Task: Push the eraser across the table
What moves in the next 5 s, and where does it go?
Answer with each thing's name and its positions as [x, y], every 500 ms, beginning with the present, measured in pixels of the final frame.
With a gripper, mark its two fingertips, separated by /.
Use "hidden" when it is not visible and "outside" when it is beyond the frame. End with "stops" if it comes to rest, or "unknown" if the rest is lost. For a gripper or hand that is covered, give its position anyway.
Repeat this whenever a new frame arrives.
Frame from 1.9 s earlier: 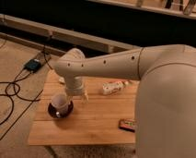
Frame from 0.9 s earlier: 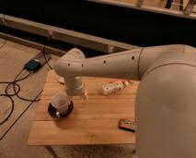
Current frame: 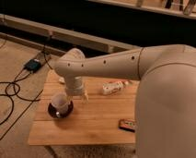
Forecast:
robot's right gripper: [69, 105]/[88, 103] [69, 105]/[88, 103] [69, 105]/[88, 103] [69, 105]/[88, 103] [69, 105]/[88, 103] [78, 107]/[96, 106] [91, 110]/[109, 112] [99, 112]/[117, 119] stops

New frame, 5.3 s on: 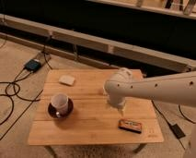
robot's right gripper: [106, 109]/[123, 116] [117, 104]/[133, 112] [127, 106]/[143, 116] [134, 111]/[149, 123] [136, 115]/[151, 127] [136, 115]/[151, 127] [136, 115]/[151, 127] [136, 115]/[151, 127] [139, 116]/[153, 129] [142, 120]/[156, 133] [144, 124]/[159, 137]

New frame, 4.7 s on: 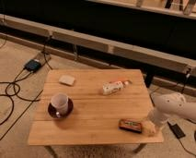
orange and black eraser: [130, 126] [130, 126] [130, 126] [127, 126] [119, 128] [112, 127] [106, 127] [99, 126] [95, 126] [90, 125] [84, 125]
robot's right gripper: [143, 121]/[157, 135] [145, 125]/[160, 139] [144, 127]/[159, 140] [139, 126]/[154, 139] [129, 128]/[145, 139] [120, 130]/[137, 139] [116, 129]/[133, 138] [110, 128]/[127, 136] [105, 129]/[122, 135] [101, 129]/[117, 135] [95, 127]/[111, 132]

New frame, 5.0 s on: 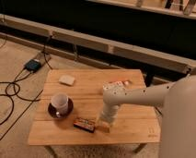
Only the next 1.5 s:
orange and black eraser: [84, 125] [81, 124] [77, 124] [72, 125]
robot's right gripper: [95, 127]/[111, 132] [92, 124]/[108, 129] [88, 122]/[103, 126] [82, 123]/[98, 126]

